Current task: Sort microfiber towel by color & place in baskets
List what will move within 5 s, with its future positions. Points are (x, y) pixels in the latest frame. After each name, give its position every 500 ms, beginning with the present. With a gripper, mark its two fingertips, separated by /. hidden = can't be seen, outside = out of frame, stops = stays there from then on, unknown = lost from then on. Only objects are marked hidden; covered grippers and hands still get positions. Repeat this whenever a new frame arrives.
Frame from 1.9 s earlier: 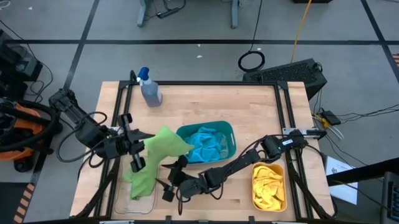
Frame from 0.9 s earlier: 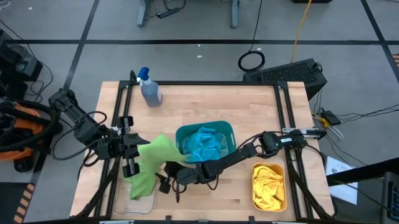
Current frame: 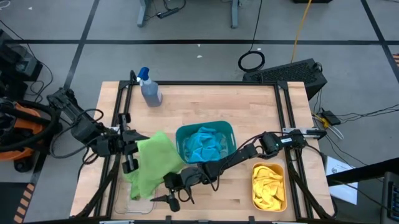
green microfiber towel: (153, 162) (149, 164) (149, 169) (154, 176) (158, 178) (157, 176) (155, 176) (153, 175) (151, 173) (149, 173) (147, 174)
robot's left gripper: (151, 140)/(151, 141) (142, 144)/(142, 144) (143, 155)/(143, 156) (146, 177)/(145, 178) (150, 186)/(150, 186) (150, 197)/(150, 197) (150, 196)/(147, 200) (146, 187)/(138, 201) (137, 158)/(136, 174) (136, 153)/(136, 169) (137, 153)/(137, 169)
robot's right gripper: (150, 200)/(148, 187) (145, 192)/(144, 177) (145, 181)/(145, 181) (149, 186)/(149, 185) (150, 203)/(150, 189) (147, 195)/(149, 177) (149, 188)/(149, 187) (154, 182)/(154, 181) (150, 188)/(150, 187) (147, 180)/(147, 179) (141, 182)/(141, 182)

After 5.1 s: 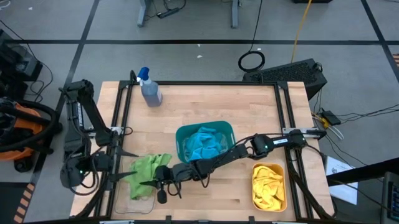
green microfiber towel: (146, 174) (146, 175) (146, 175) (145, 176) (143, 176) (141, 176) (140, 175) (140, 177) (140, 182) stops
robot's left gripper: (138, 156)/(137, 172) (144, 167)/(141, 182) (147, 170)/(145, 184) (150, 181)/(150, 184) (140, 181)/(140, 181) (140, 172)/(140, 174) (137, 174)/(137, 176) (137, 165)/(137, 167) (139, 175)/(138, 182) (133, 175)/(131, 184) (141, 163)/(141, 168)
robot's right gripper: (140, 182)/(140, 181) (139, 182)/(139, 182) (140, 183)/(140, 183) (140, 185)/(140, 184) (146, 187)/(146, 177) (159, 196)/(158, 185) (164, 201)/(163, 190) (169, 208)/(168, 196) stops

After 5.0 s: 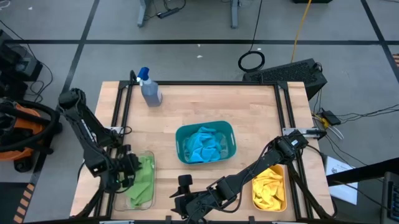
robot's left gripper: (141, 163)/(141, 168) (140, 168)/(140, 169) (149, 142)/(149, 144) (173, 163)/(173, 165) (183, 155)/(182, 157) (184, 156)/(183, 158) (186, 135)/(185, 137) (182, 133)/(182, 135) (174, 130)/(174, 132) (167, 131)/(167, 133) (164, 132)/(165, 133)
robot's right gripper: (171, 209)/(170, 197) (176, 203)/(175, 192) (195, 191)/(195, 191) (202, 182)/(202, 182) (212, 170)/(212, 170) (228, 154)/(228, 154) (240, 146)/(240, 146) (242, 146)/(242, 146) (242, 145)/(242, 145) (242, 143)/(242, 143) (244, 142)/(244, 142)

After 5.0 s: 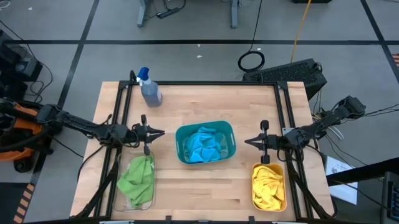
robot's left gripper: (164, 132)/(165, 133) (163, 131)/(164, 133) (163, 131)/(163, 133) (161, 130)/(161, 132) (159, 132)/(160, 133) (158, 132)/(158, 133) stops

